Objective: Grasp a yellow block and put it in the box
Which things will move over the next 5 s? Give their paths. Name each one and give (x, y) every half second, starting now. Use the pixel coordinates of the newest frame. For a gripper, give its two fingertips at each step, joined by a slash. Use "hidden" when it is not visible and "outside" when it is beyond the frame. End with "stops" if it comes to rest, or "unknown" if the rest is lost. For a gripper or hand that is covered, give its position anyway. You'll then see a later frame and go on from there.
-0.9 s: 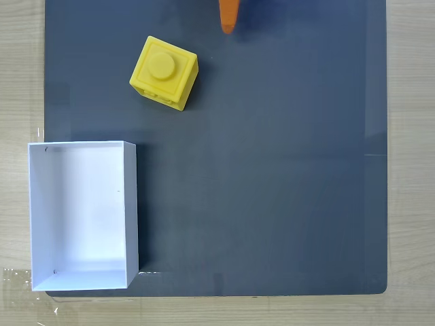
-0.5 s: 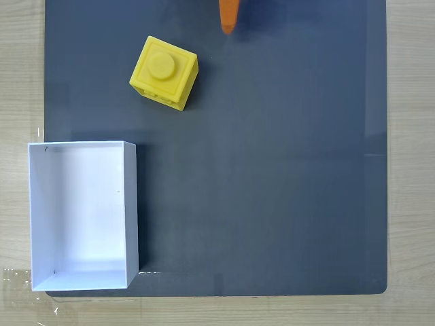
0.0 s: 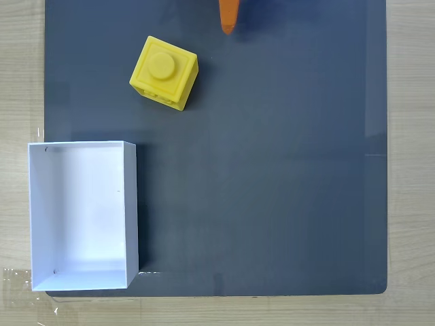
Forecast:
yellow block: (164, 73) (164, 73) (164, 73) (164, 73) (164, 73) (164, 73) (164, 73) (165, 74) (194, 92) (193, 144) (80, 211)
gripper: (228, 31)/(228, 32) (235, 55)/(235, 55) (237, 57)/(237, 58) (194, 34)/(193, 38) (164, 29)/(137, 94) (173, 26)/(156, 90) (180, 45)/(167, 105) (178, 51)/(170, 92) (178, 75)/(173, 117) (264, 65)/(282, 108) (97, 156)/(58, 202)

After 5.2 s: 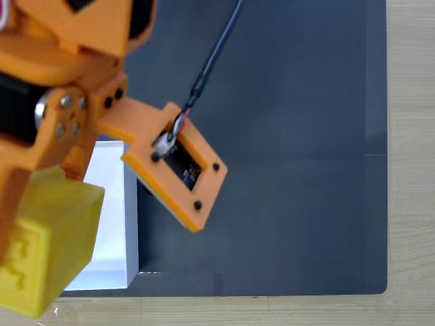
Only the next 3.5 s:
yellow block: (35, 238) (38, 221) (62, 212) (78, 223) stops
gripper: (63, 194)/(20, 245) (56, 198)/(23, 239) (75, 190)/(55, 229) (86, 188)/(52, 271) (71, 186)/(9, 272) (179, 68)/(178, 69) (225, 29)/(225, 29) (215, 32)/(215, 32)

